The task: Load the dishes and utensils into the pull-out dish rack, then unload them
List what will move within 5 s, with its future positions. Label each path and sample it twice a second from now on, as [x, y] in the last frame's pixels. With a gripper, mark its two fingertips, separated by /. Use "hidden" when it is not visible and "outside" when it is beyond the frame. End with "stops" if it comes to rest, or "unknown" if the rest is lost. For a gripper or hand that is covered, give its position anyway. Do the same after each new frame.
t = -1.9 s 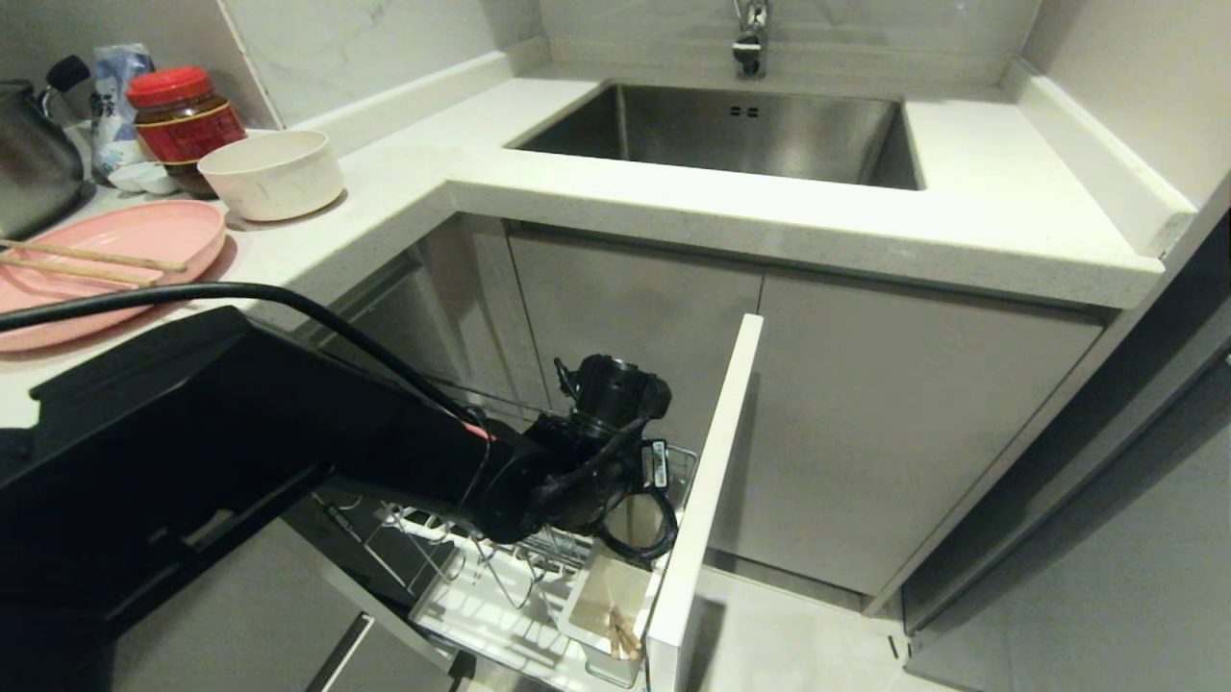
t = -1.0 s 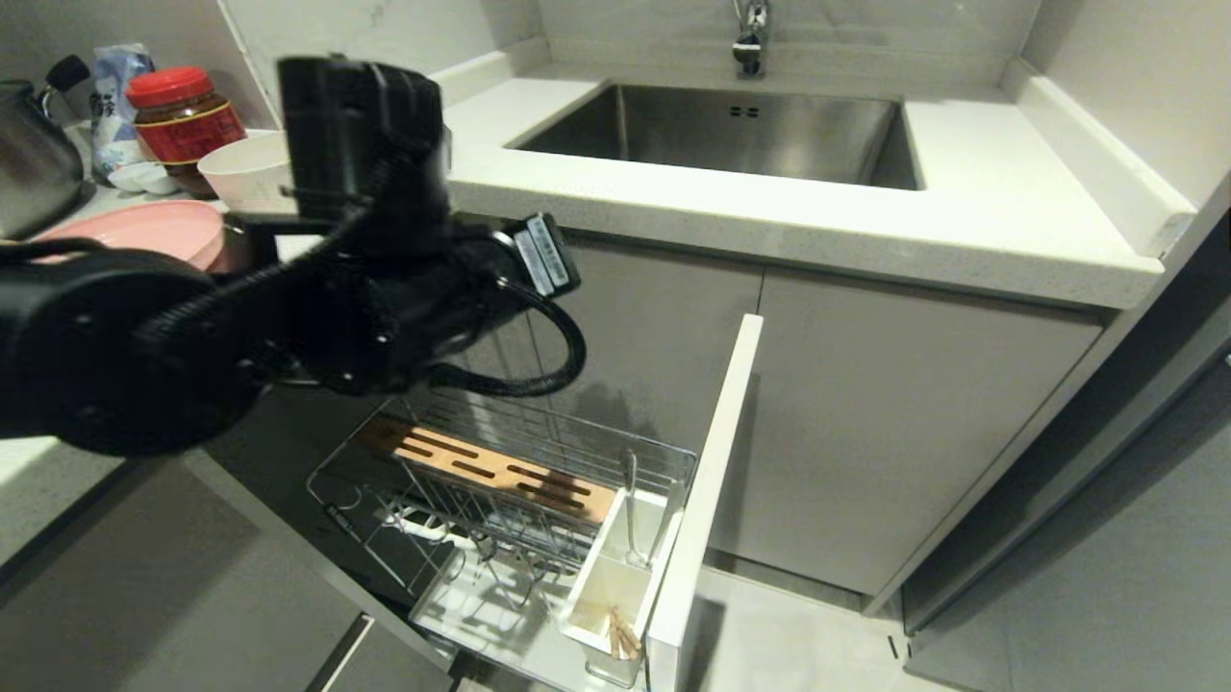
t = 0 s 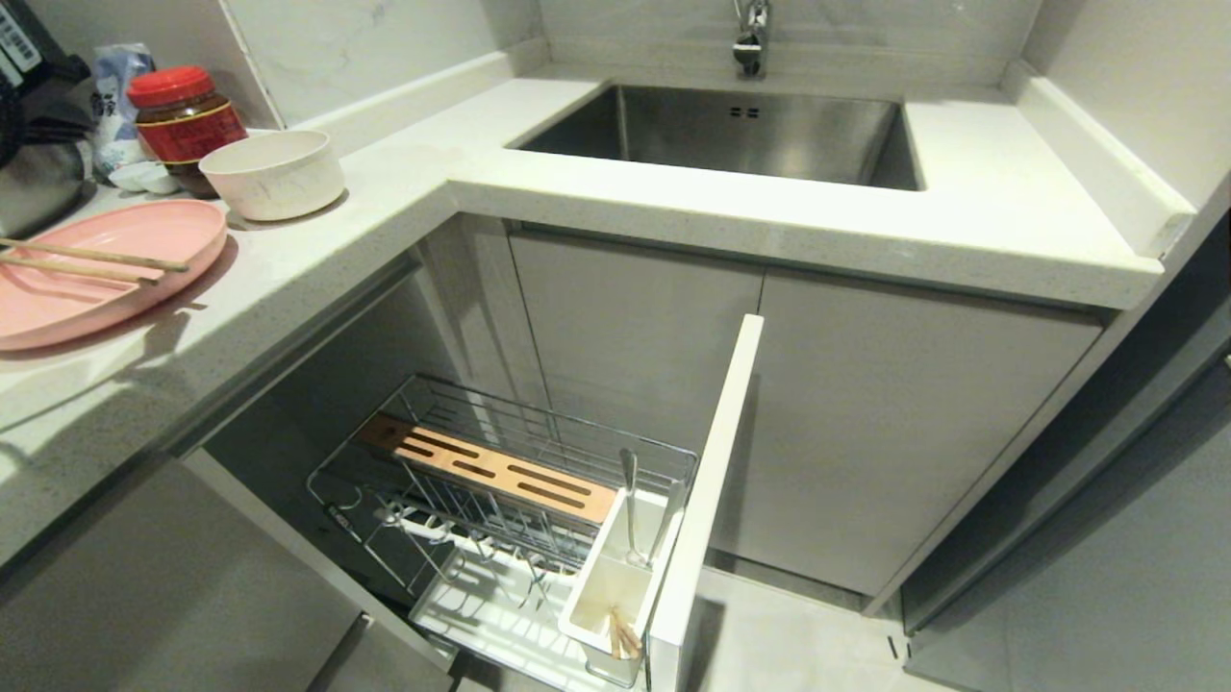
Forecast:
pair of wooden chopsticks: [69, 261] [69, 261] [69, 261] [69, 261] [68, 260] [60, 248] [90, 183] [120, 119] [220, 190] [410, 453] [408, 588]
robot's left gripper: [89, 130]/[92, 128] outside/[86, 164] [9, 263]/[133, 194] [73, 305]/[201, 240] [102, 297]/[193, 251] [136, 269]/[144, 265] [61, 222]/[70, 217] [84, 79]/[91, 71] [324, 246]/[332, 239] [420, 492]/[429, 492] [380, 623]/[387, 629]

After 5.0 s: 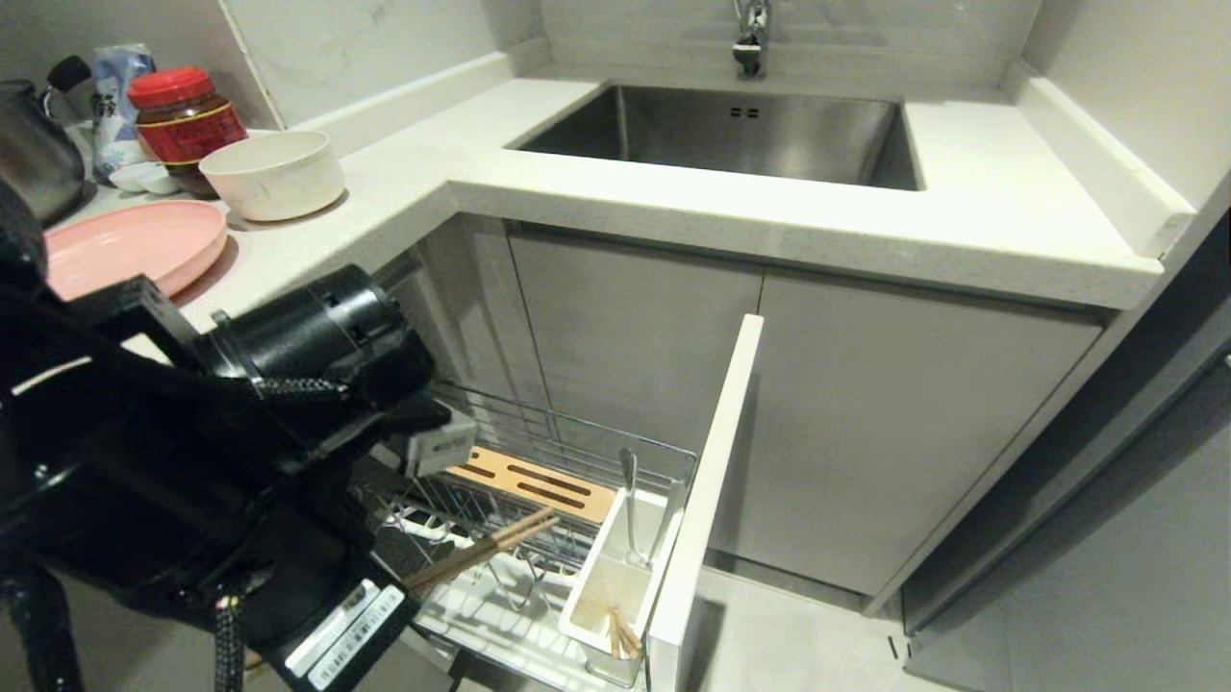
pair of wooden chopsticks: [408, 588] [453, 610] [498, 631] [524, 638] [546, 645] [558, 644] [557, 639] [556, 623] stops
robot's left gripper: [380, 623]/[387, 629] [411, 670]/[417, 678] [463, 670]/[468, 677] [504, 672]/[509, 678] [529, 673]/[534, 678] [538, 677]/[544, 682] [531, 667]/[544, 679] [514, 632]/[573, 684] [487, 569]/[557, 617] [438, 416]/[440, 417] [300, 211]/[302, 211]

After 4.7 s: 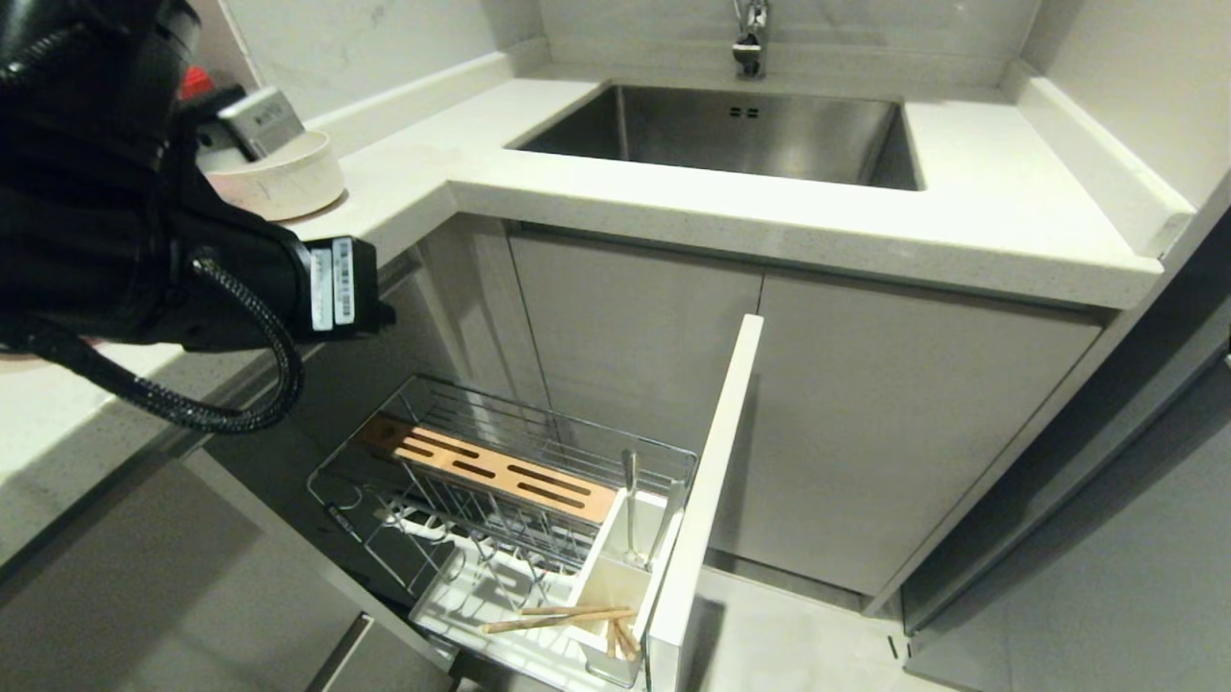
white bowl: [273, 175] [273, 175] [273, 175] [273, 175] [273, 175] [270, 176] [248, 168] [174, 119] hidden [275, 84] [414, 256]
pink plate: [92, 273] [92, 273] [92, 273] [92, 273] [92, 273] [92, 273] [76, 283] [60, 294] stops
robot's left gripper: [385, 322]/[387, 322] [213, 143]/[216, 142] [183, 73]/[211, 70] [235, 126]/[328, 141] [236, 146]/[346, 165] [250, 167]/[358, 181] [297, 171]/[316, 173] [271, 109]/[273, 110] outside outside [390, 197]/[390, 194]

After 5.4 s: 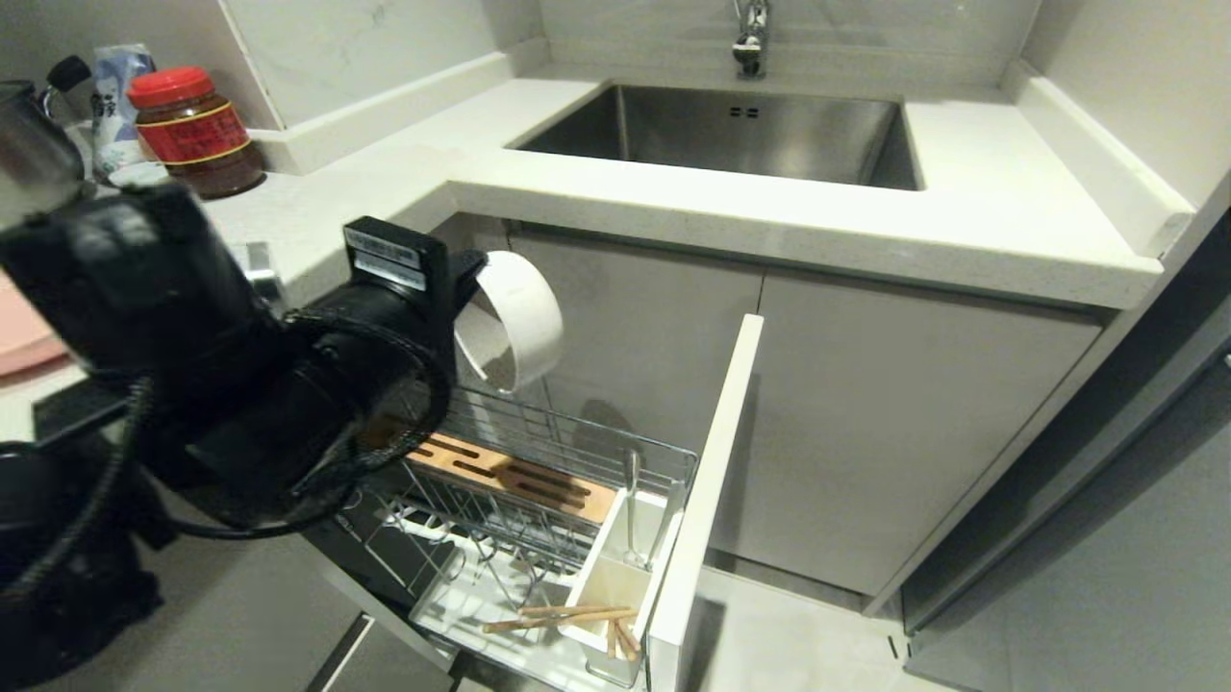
white bowl: [506, 321] [535, 367] [554, 397] [561, 406] [564, 417] [564, 428] stops
robot's left gripper: [484, 263]/[484, 261] [534, 322]/[534, 321] [553, 363]/[553, 362] [557, 370]/[557, 369] [562, 386]/[562, 385] [565, 396]/[565, 395] [562, 409]/[568, 378] [547, 424]/[561, 366] [521, 407]/[546, 359] [488, 227]/[489, 226] [217, 64]/[219, 63]

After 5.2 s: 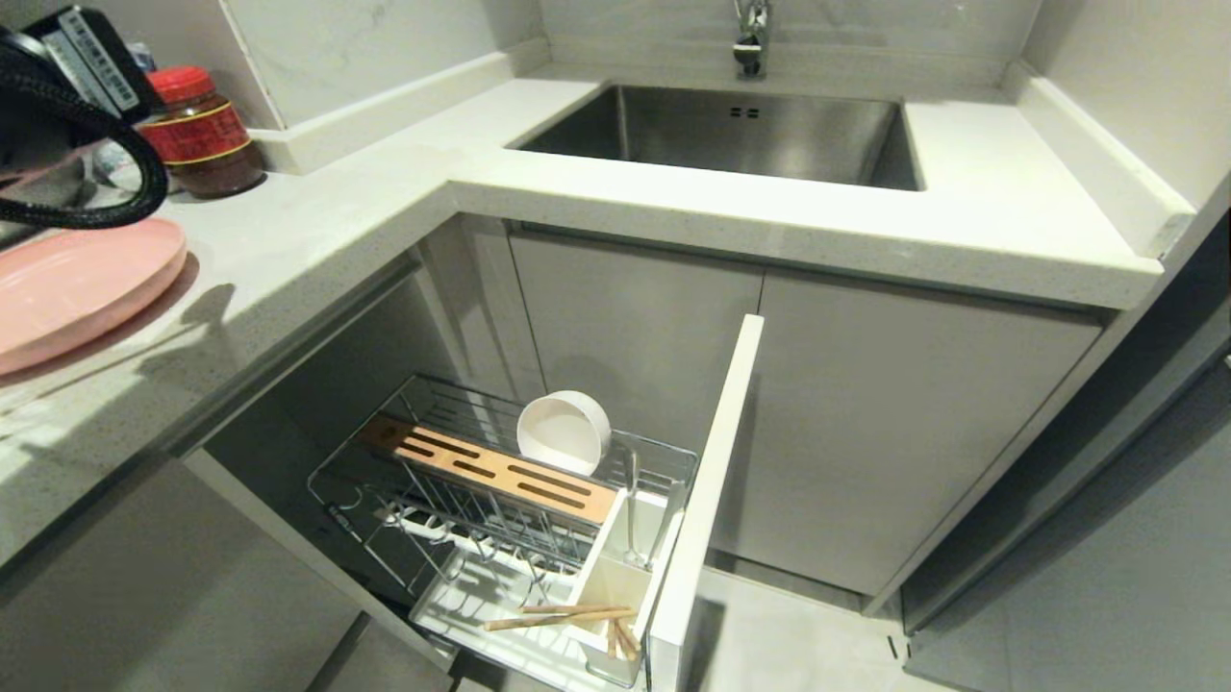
pink plate: [60, 294] [60, 294] [60, 294] [70, 294] [81, 286] [81, 286] [81, 286] [78, 286] [70, 283] [62, 271] [57, 225]
robot's left gripper: [154, 104]/[157, 103] [15, 193]/[95, 175] [34, 270]/[162, 235] [64, 282]/[198, 242] [67, 258]/[201, 211] [99, 247]/[229, 196] [128, 265]/[254, 218] [130, 273]/[257, 229] [165, 264]/[229, 242] [181, 251]/[196, 246] [87, 155]/[91, 153]

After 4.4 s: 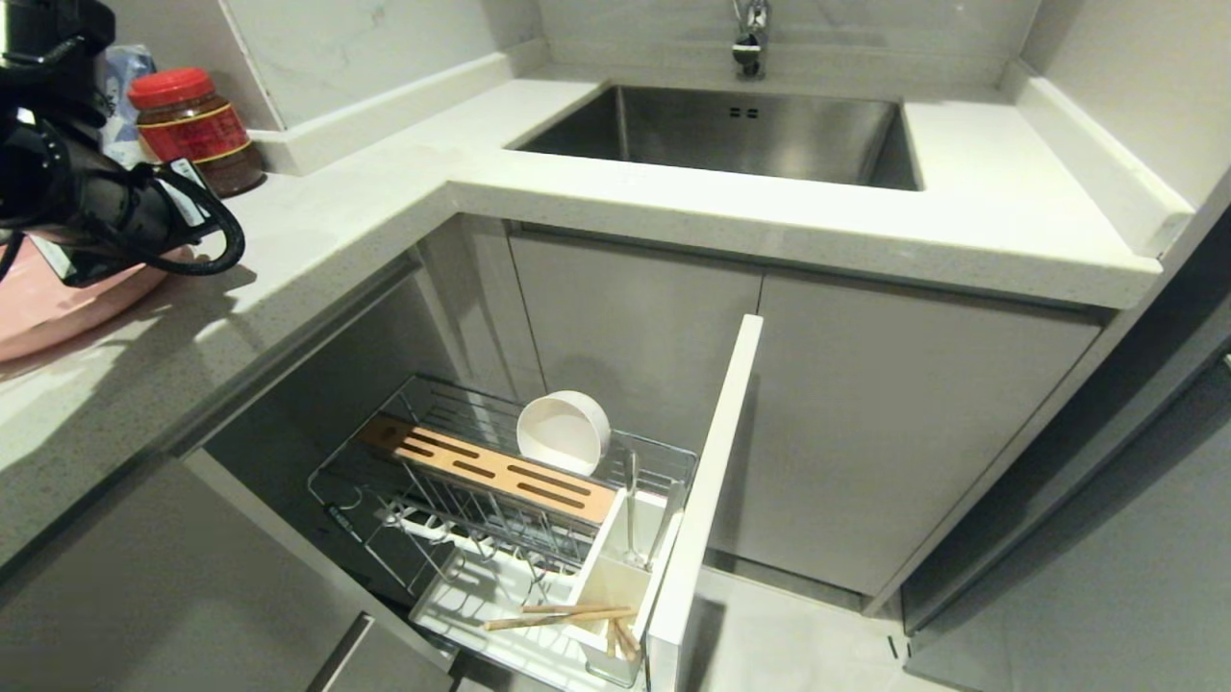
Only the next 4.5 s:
pink plate: [64, 281] [58, 235] [52, 188] [216, 144] [366, 128] [432, 290] [489, 434] [493, 458] [496, 467] [500, 475]
robot's left gripper: [183, 253]/[198, 247] [119, 179]/[124, 177] [80, 46]/[83, 44] outside outside [429, 258]/[430, 255] [432, 319]/[432, 316] [442, 361]/[442, 359] [448, 375]/[448, 373] [449, 402]/[450, 400]

